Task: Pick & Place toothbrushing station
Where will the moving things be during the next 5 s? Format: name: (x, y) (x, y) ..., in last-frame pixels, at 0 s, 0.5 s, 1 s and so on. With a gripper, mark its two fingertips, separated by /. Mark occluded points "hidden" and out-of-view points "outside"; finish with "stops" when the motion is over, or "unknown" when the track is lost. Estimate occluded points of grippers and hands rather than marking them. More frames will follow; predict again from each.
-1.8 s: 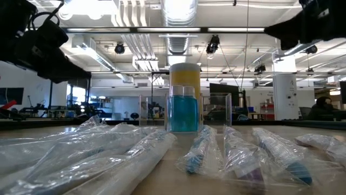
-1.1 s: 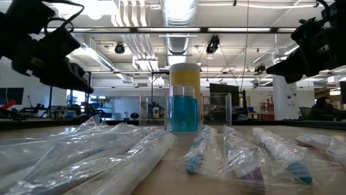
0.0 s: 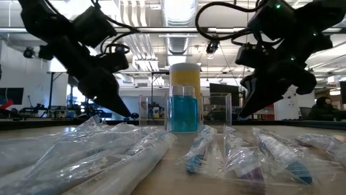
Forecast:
robot's left gripper: (131, 112)/(130, 112) (141, 113)/(141, 113) (140, 116)/(140, 116) (140, 116)/(140, 116) (139, 116)/(139, 116) (138, 117)/(138, 117) (133, 120)/(133, 120) (126, 92)/(125, 92) (108, 33)/(108, 33) (98, 36)/(97, 36) (86, 19)/(85, 18)
robot's right gripper: (238, 116)/(238, 116) (228, 112)/(228, 112) (221, 124)/(221, 124) (222, 125)/(222, 125) (222, 125)/(222, 125) (223, 126)/(223, 126) (230, 131)/(230, 131) (230, 93)/(230, 93) (259, 35)/(259, 35) (270, 24)/(270, 24) (270, 38)/(270, 38)

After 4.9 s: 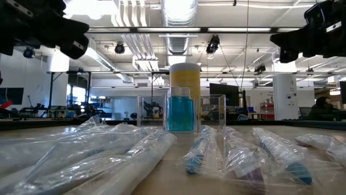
wrapped blue toothbrush: (57, 139) (57, 139) (57, 139) (57, 139) (57, 139) (56, 139) (51, 140) (44, 139) (39, 138) (40, 138) (46, 119)
robot's left gripper: (86, 22)/(86, 22) (99, 46)/(99, 46) (107, 31)/(107, 31) (87, 39)/(88, 34) (52, 102)/(62, 92) (65, 118)/(77, 111) (52, 132)/(55, 135) (45, 131)/(44, 133) (43, 119)/(42, 118) (51, 115)/(53, 112) (36, 143)/(40, 144)

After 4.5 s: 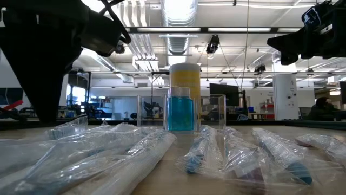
wrapped blue toothbrush: (40, 138) (46, 119) (52, 101) (71, 71) (130, 13) (136, 41) (150, 61) (157, 84) (158, 90) stops
robot's left gripper: (51, 115)/(53, 112) (36, 143)/(40, 144) (36, 148)/(36, 148) (126, 33)/(126, 33) outside (135, 11)/(135, 11) (152, 30)/(152, 30) (162, 61)/(162, 61) (160, 75)/(160, 75) (161, 77)/(162, 74) (161, 73)/(162, 69)
robot's right gripper: (267, 42)/(267, 42) (267, 42)/(267, 42) (267, 42)/(267, 42) (267, 44)/(267, 44) (266, 51)/(266, 51) (264, 59)/(263, 59) (262, 36)/(262, 36) (260, 44)/(260, 44) stops

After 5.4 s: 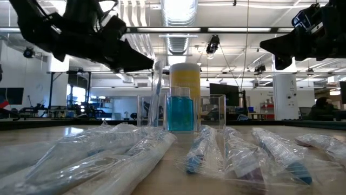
robot's left gripper: (151, 64)/(152, 60) (123, 32)/(122, 29) (100, 62)/(100, 62) (103, 56)/(103, 56) (105, 54)/(105, 54) (104, 57)/(103, 56) (105, 56)/(104, 55) (100, 57)/(100, 56) stops
robot's right gripper: (260, 45)/(260, 45) (260, 45)/(260, 45) (263, 43)/(263, 43) (262, 36)/(262, 36) (263, 8)/(263, 8) outside outside outside outside outside outside

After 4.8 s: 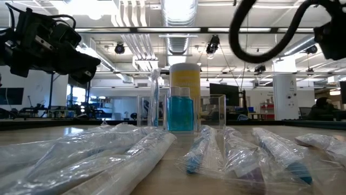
wrapped pink toothbrush: (336, 145) (333, 142) (330, 139) (330, 139) (333, 139) (339, 138) (335, 135) (267, 67) (220, 37) (212, 37) (205, 37)
robot's right gripper: outside (314, 113)/(314, 113) outside (336, 114)/outside (337, 147)/outside outside outside (241, 48)/(241, 48) (216, 27)/(216, 27) (190, 33)/(190, 33) (184, 12)/(184, 12)

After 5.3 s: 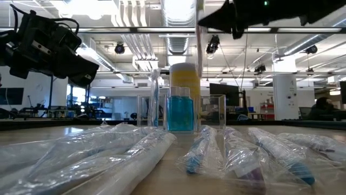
wrapped pink toothbrush: (200, 37) (207, 75) (205, 91) (198, 96) stops
robot's left gripper: (97, 65)/(96, 64) (97, 67)/(96, 66) (98, 67)/(97, 67) (98, 67)/(97, 67) (94, 65)/(94, 65) (96, 43)/(96, 43) (113, 26)/(113, 26) (85, 10)/(85, 10) (55, 89)/(56, 76) (65, 123)/(79, 109) (65, 141)/(77, 138)
robot's right gripper: (199, 23)/(199, 23) (203, 62)/(203, 62) (202, 76)/(202, 76) (202, 75)/(206, 78) (218, 15)/(217, 19) (247, 33)/(247, 33) (249, 47)/(249, 47) stops

